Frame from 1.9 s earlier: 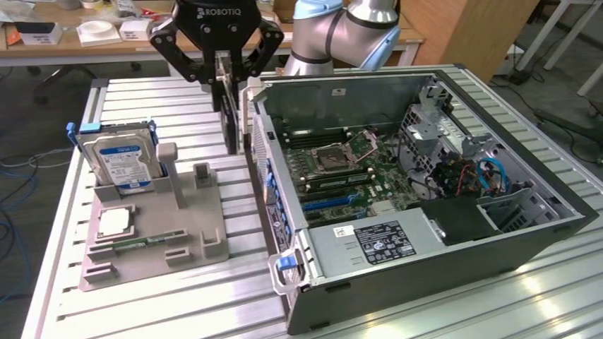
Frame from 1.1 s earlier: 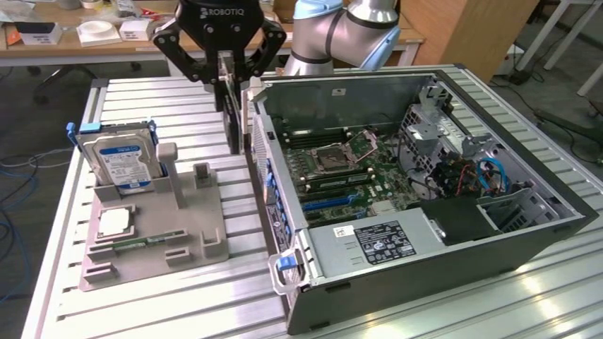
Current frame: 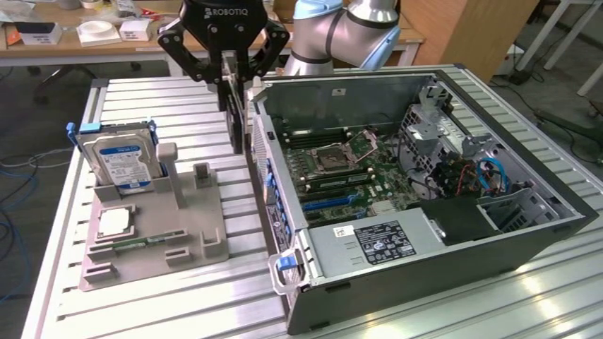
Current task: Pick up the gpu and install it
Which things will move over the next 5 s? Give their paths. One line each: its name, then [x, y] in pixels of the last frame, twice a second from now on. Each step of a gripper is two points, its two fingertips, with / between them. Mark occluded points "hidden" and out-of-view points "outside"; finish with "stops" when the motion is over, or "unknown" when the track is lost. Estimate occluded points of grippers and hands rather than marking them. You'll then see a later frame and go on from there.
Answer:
black graphics card: [235, 107] [236, 107] [238, 107] [240, 107] [241, 107] [243, 106] [244, 106] [246, 106] stops
gripper: [238, 110]/[224, 112] [239, 110]/[226, 112] [240, 110]/[227, 111] [242, 110]/[229, 111] [243, 110]/[230, 111] [245, 110]/[231, 111] [246, 109]/[233, 111] [248, 109]/[234, 111] stops

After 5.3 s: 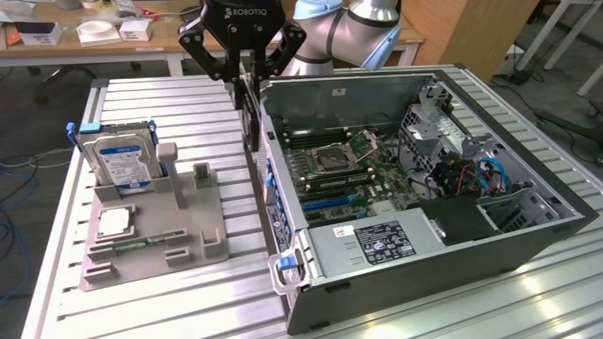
black graphics card: [250, 105] [251, 105] [253, 105] [254, 105] [257, 105] [259, 105] [261, 105] [264, 105] [267, 105] [270, 105] [273, 104]
gripper: [252, 109]/[239, 110] [254, 109]/[241, 110] [255, 109]/[242, 110] [256, 108]/[243, 110] [258, 108]/[245, 110] [259, 108]/[246, 110] [262, 108]/[249, 109] [265, 108]/[252, 109] [268, 107]/[255, 109] [271, 107]/[258, 108] [274, 107]/[261, 108]

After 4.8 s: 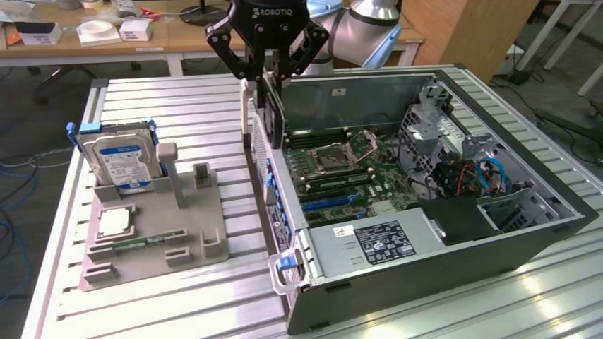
black graphics card: [271, 105] [275, 104] [278, 104] [281, 104] [285, 104] [287, 104] [289, 103] [292, 103] [294, 103] stops
gripper: [273, 107]/[260, 108] [275, 107]/[263, 108] [278, 106]/[266, 108] [281, 106]/[268, 108] [285, 106]/[272, 107] [288, 106]/[275, 107] [290, 105]/[278, 107] [292, 105]/[280, 106] [295, 105]/[282, 106] stops

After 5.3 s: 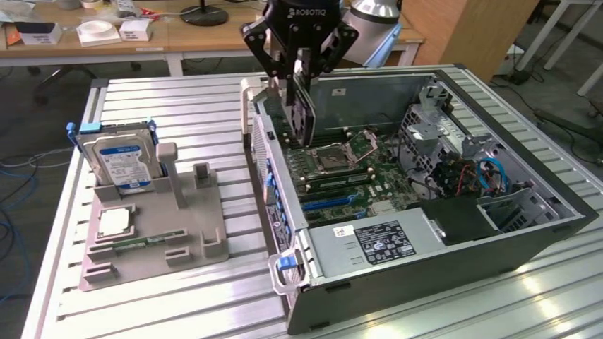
black graphics card: [300, 102] [302, 102] [304, 102] [307, 102] [310, 102] [313, 101] [315, 101] [318, 101] [320, 101] [324, 100] [328, 100]
gripper: [300, 104]/[288, 106] [302, 104]/[290, 106] [303, 104]/[292, 105] [306, 104]/[294, 105] [310, 103]/[298, 105] [312, 103]/[301, 105] [314, 103]/[303, 105] [317, 103]/[306, 105] [320, 103]/[308, 105] [323, 103]/[312, 104] [328, 103]/[316, 104]

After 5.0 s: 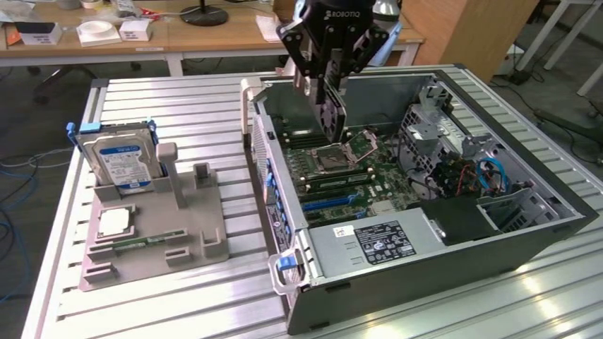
black graphics card: [328, 100] [331, 100] [335, 100] [338, 100] [341, 100] [344, 100] [347, 100] [350, 100] stops
gripper: [328, 103]/[316, 104] [331, 103]/[320, 104] [334, 102]/[323, 104] [337, 102]/[326, 103] [339, 102]/[328, 104] [343, 102]/[331, 103] [346, 102]/[335, 103] [349, 102]/[338, 103] [351, 102]/[340, 103] stops

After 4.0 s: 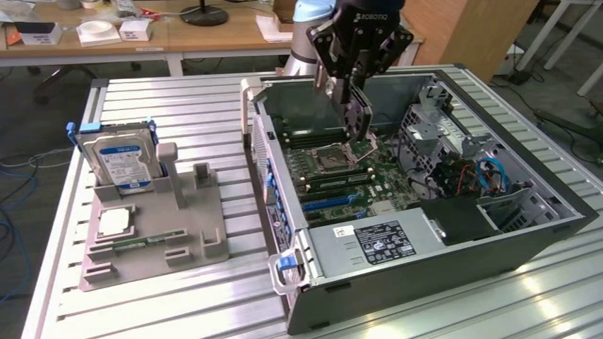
black graphics card: [351, 100] [353, 100] [354, 100] [356, 101] [357, 101] [359, 102] [360, 102] [364, 102] [368, 103] [372, 103] [376, 103]
gripper: [351, 102]/[340, 103] [353, 102]/[342, 103] [355, 102]/[344, 104] [356, 103]/[345, 104] [356, 104]/[346, 105] [358, 104]/[347, 105] [360, 104]/[349, 106] [362, 105]/[352, 106] [368, 104]/[357, 106] [372, 104]/[362, 106] [376, 104]/[366, 106]

